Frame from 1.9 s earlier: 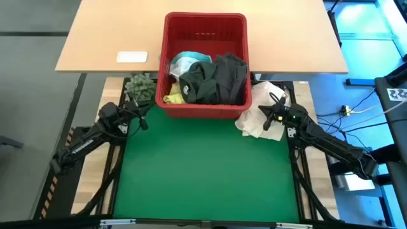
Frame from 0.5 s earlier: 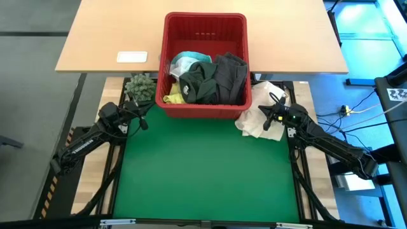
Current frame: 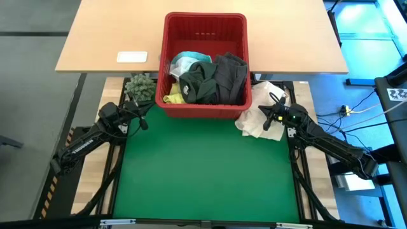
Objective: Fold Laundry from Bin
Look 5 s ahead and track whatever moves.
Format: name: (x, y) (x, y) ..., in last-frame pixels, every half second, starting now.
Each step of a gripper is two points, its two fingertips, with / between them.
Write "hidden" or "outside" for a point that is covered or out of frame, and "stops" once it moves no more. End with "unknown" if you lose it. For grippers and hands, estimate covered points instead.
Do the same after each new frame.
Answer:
robot's left gripper: (156, 103)/(156, 103) (156, 103)/(156, 103) (156, 103)/(156, 103) (156, 103)/(156, 103) (155, 102)/(155, 102) (155, 102)/(155, 102) (155, 101)/(155, 101) (153, 99)/(153, 99) (148, 92)/(148, 92) (148, 86)/(148, 86) (153, 80)/(155, 82)
robot's right gripper: (259, 107)/(259, 107) (259, 107)/(259, 107) (259, 107)/(259, 107) (259, 107)/(259, 107) (259, 107)/(259, 107) (259, 106)/(259, 106) (259, 106)/(259, 106) (258, 103)/(258, 103) (262, 95)/(262, 94) (260, 88)/(260, 88) (245, 83)/(245, 83)

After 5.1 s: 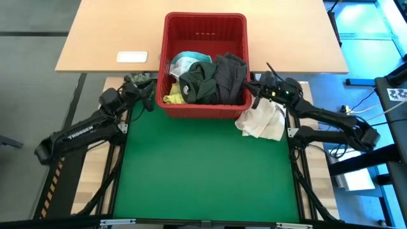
dark green shirt: (199, 83) (199, 83) (199, 83) (199, 83) (199, 83) (199, 83) (198, 83) (201, 81) (209, 87) (218, 112) (224, 128)
dark gray garment: (229, 80) (229, 80) (229, 80) (229, 80) (229, 80) (229, 80) (228, 80) (228, 80) (226, 81) (220, 82) (218, 83)
robot's left gripper: (155, 80)/(157, 83) (157, 81)/(160, 85) (157, 81)/(161, 85) (159, 83)/(164, 90) (158, 81)/(165, 91) (168, 78)/(173, 88) (172, 79)/(177, 90) stops
robot's right gripper: (241, 81)/(241, 81) (232, 81)/(232, 80) (227, 87)/(230, 78) (227, 87)/(231, 77) (224, 86)/(228, 76) (214, 89)/(217, 79) (204, 89)/(207, 80) (206, 79)/(206, 78) (214, 70)/(214, 70) (235, 97)/(235, 97) (252, 129)/(252, 129)

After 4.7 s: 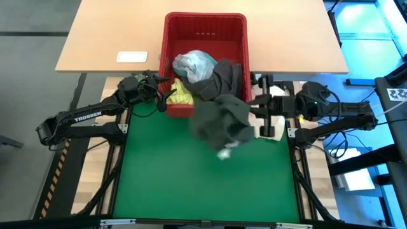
dark green shirt: (221, 122) (226, 133) (230, 144) (223, 151) (215, 153) stops
red plastic bin: (204, 66) (204, 66) (204, 66) (204, 66) (204, 66) (204, 66) (204, 66) (204, 66) (204, 64) (206, 57) (206, 50)
dark gray garment: (218, 83) (218, 83) (218, 83) (218, 83) (218, 83) (218, 83) (218, 83) (218, 83) (218, 81) (218, 72) (218, 63)
light blue and teal garment: (195, 66) (195, 66) (195, 66) (195, 66) (195, 66) (195, 66) (195, 66) (195, 66) (195, 63) (196, 55) (196, 48)
yellow garment: (180, 94) (180, 94) (180, 94) (180, 94) (180, 94) (180, 94) (180, 94) (180, 94) (180, 90) (181, 79) (182, 70)
robot's left gripper: (172, 79)/(177, 90) (172, 79)/(177, 90) (172, 80)/(177, 90) (172, 80)/(177, 90) (174, 84)/(179, 94) (179, 95)/(182, 106) (181, 100)/(183, 112) (181, 102)/(184, 113) (180, 90)/(185, 101) (181, 78)/(188, 88) (182, 65)/(188, 74)
robot's right gripper: (241, 108)/(241, 108) (258, 139)/(258, 139) (262, 156)/(262, 155) (223, 146)/(223, 146) (203, 142)/(203, 142) (198, 140)/(198, 140) (200, 139)/(200, 139) (204, 141)/(204, 140) stops

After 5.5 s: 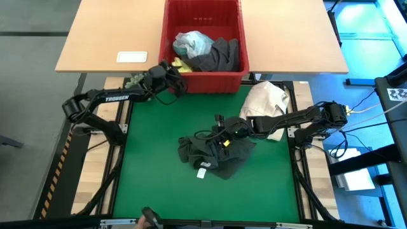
robot's left gripper: (185, 69)/(190, 79) (181, 67)/(187, 78) (184, 86)/(186, 96) (178, 74)/(181, 81) (185, 85)/(187, 93) (187, 107)/(188, 115) (187, 126)/(187, 135) (193, 135)/(192, 144) (198, 138)/(197, 147) stops
robot's right gripper: (205, 140)/(204, 139) (205, 140)/(205, 139) (205, 140)/(205, 139) (205, 140)/(205, 139) (206, 138)/(206, 137) (207, 138)/(207, 137) (209, 135)/(209, 134) (211, 133)/(211, 132) (212, 127)/(212, 125) (214, 121)/(215, 120) (214, 121)/(215, 120)

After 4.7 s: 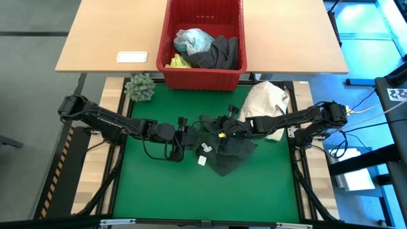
robot's left gripper: (198, 137)/(197, 146) (199, 135)/(198, 144) (199, 132)/(198, 143) (199, 141)/(197, 152) (200, 144)/(197, 155) (199, 146)/(197, 156) (196, 148)/(194, 158) stops
robot's right gripper: (214, 121)/(215, 120) (214, 122)/(214, 121) (214, 123)/(214, 122) (215, 125)/(216, 121) (216, 130)/(219, 120) (210, 139)/(210, 129) (206, 151)/(204, 141) (206, 152)/(204, 142) (207, 151)/(206, 141) (208, 145)/(207, 135) (209, 144)/(209, 134)

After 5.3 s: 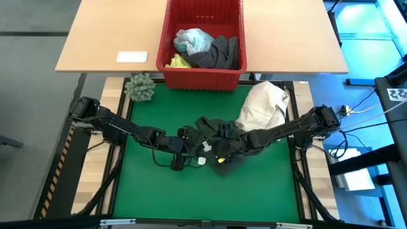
robot's left gripper: (195, 147)/(194, 157) (195, 147)/(194, 157) (196, 147)/(195, 157) (196, 147)/(195, 157) (196, 147)/(195, 157) (197, 147)/(195, 157) (196, 145)/(194, 155) (196, 142)/(195, 153) (198, 144)/(197, 154) (199, 145)/(199, 147) (199, 144)/(199, 144)
robot's right gripper: (213, 145)/(213, 135) (216, 145)/(216, 135) (216, 141)/(217, 133) (216, 139)/(216, 138) (215, 140)/(215, 140) (214, 133)/(214, 133) (214, 133)/(214, 132) (214, 133)/(214, 133) (214, 133)/(214, 133) (215, 133)/(215, 133) (219, 139)/(218, 132)

